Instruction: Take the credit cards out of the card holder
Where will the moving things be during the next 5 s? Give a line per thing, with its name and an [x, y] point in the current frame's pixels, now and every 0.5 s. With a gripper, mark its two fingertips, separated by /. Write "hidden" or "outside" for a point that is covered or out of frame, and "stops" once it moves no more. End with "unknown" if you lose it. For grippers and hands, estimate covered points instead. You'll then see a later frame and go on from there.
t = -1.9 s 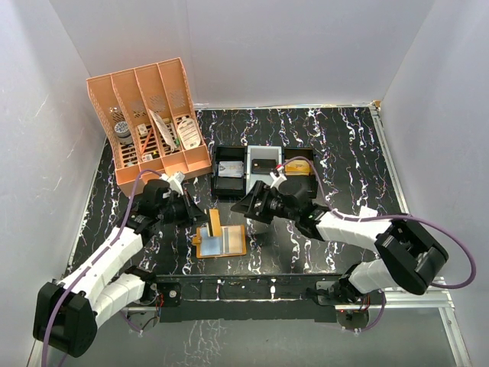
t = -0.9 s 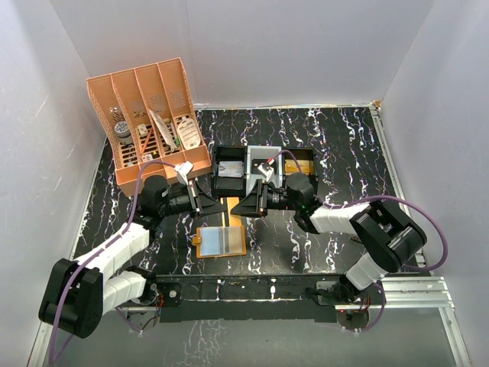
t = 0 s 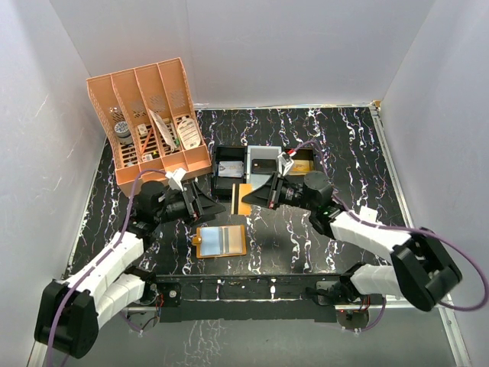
gold card with black stripe: [241, 199] [302, 151] [298, 160] [295, 165] hidden hidden hidden [297, 167] stops
robot's left gripper: [215, 216]/[225, 207] [193, 213]/[211, 205] [192, 215]/[212, 208] [193, 216]/[212, 208] [191, 216]/[210, 209] [189, 219]/[209, 211] [188, 220]/[208, 212] [190, 221]/[210, 213] [196, 221]/[215, 214] [195, 234]/[214, 226] [196, 238]/[209, 232]
robot's right gripper: [242, 198]/[243, 198] [300, 153]/[301, 154] [296, 153]/[298, 152] [303, 160]/[304, 158] [298, 166]/[298, 164] [295, 166]/[296, 163] [296, 171]/[299, 160] [293, 151]/[307, 137] [285, 155]/[305, 161] [232, 227]/[241, 230] [232, 234]/[240, 237]

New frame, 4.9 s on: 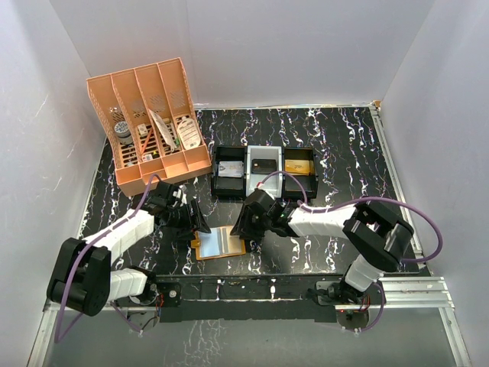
gold card with black stripe: [231, 240] [230, 240] [228, 239] [226, 239] hidden [215, 242] [214, 241] [215, 242] [216, 244] stops
robot's right gripper: [232, 233]/[240, 237] [233, 236]/[236, 237] [230, 234]/[234, 235] [230, 233]/[231, 233] [222, 231]/[227, 232] [212, 232]/[220, 234] [215, 235]/[223, 236] [204, 235]/[219, 236] [205, 239]/[223, 239] [214, 239]/[220, 239] [212, 239]/[226, 239]

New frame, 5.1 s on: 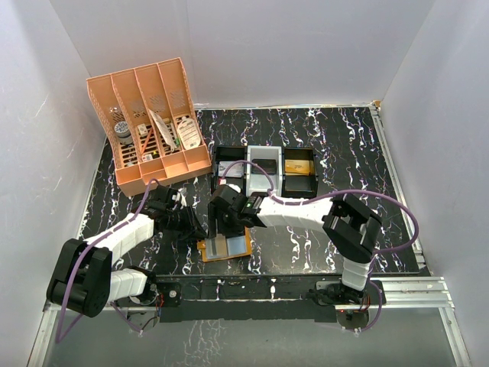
robot's left gripper: [204, 237]/[207, 235] [210, 230]/[215, 228] [203, 231]/[212, 227] [178, 234]/[194, 223] [178, 232]/[194, 221] [190, 228]/[202, 221] [196, 228]/[205, 223] [198, 229]/[207, 223] [207, 227]/[216, 222] [212, 228]/[220, 223] [216, 235]/[221, 233]
robot's right gripper: [209, 237]/[226, 237] [212, 235]/[232, 236] [215, 229]/[234, 231] [211, 235]/[231, 234] [212, 236]/[228, 235] [212, 234]/[228, 235] [222, 230]/[241, 232] [233, 220]/[244, 223] [224, 232]/[230, 235] [228, 238]/[233, 241] [228, 239]/[231, 241]

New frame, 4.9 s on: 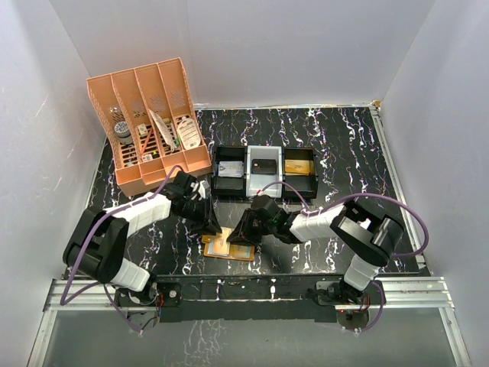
gold card with black stripe: [222, 241] [222, 241] [223, 241] [227, 241] [228, 241] [227, 242] [228, 242] [228, 242] [232, 239] [245, 228] [272, 201]
robot's left gripper: [216, 234]/[221, 232] [215, 236]/[219, 234] [214, 236]/[219, 234] [213, 235]/[218, 234] [221, 223]/[232, 219] [218, 241]/[226, 239] [217, 241]/[223, 239] [219, 242]/[224, 241] [217, 242]/[222, 240] [216, 229]/[225, 227] [228, 237]/[235, 236]
robot's right gripper: [228, 239]/[231, 241] [228, 239]/[230, 240] [229, 239]/[231, 240] [234, 238]/[235, 238] [235, 240]/[236, 241] [234, 239]/[235, 240] [231, 236]/[234, 239] [229, 240]/[231, 241] [234, 237]/[235, 238] [246, 229]/[247, 230] [269, 197]/[271, 198]

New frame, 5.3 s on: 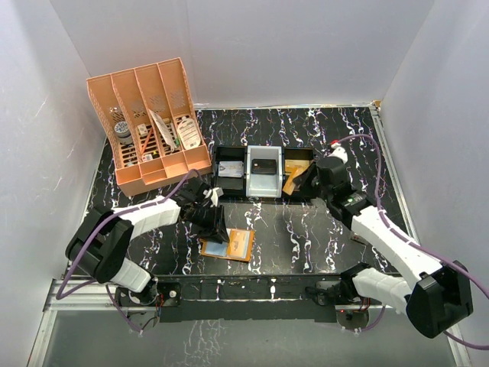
gold card with black stripe: [293, 180] [304, 163] [300, 159] [293, 165] hidden hidden [296, 167] stops
robot's left gripper: [222, 241]/[229, 240] [212, 228]/[227, 227] [198, 218]/[222, 214] [193, 222]/[218, 216] [189, 224]/[215, 218] [190, 224]/[215, 218] [192, 224]/[216, 219] [196, 223]/[219, 218] [197, 224]/[219, 219] [203, 222]/[224, 218] [206, 223]/[227, 219]
robot's right gripper: [294, 179]/[296, 180] [306, 163]/[307, 163] [307, 158]/[308, 157] [301, 164]/[302, 162] [299, 165]/[299, 163] [294, 163]/[295, 161] [294, 169]/[297, 161] [290, 162]/[298, 159] [292, 177]/[297, 178] [294, 177]/[299, 177] [294, 169]/[301, 170]

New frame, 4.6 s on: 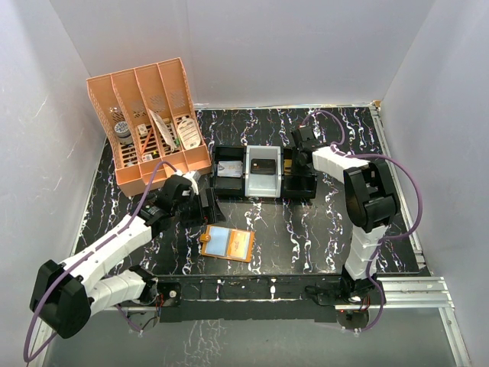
robot's left gripper: [204, 223]/[225, 218] [207, 223]/[227, 220] [208, 224]/[230, 220] [202, 215]/[225, 211] [209, 222]/[230, 218] [222, 230]/[235, 227] [225, 237]/[236, 234] [225, 243]/[237, 239] [226, 243]/[235, 240] [232, 246]/[236, 243] [232, 245]/[233, 245]
robot's right gripper: [295, 175]/[301, 176] [294, 169]/[302, 170] [305, 138]/[334, 144] [282, 186]/[294, 191] [241, 232]/[248, 234] [239, 235]/[244, 238] [241, 237]/[246, 239] stops

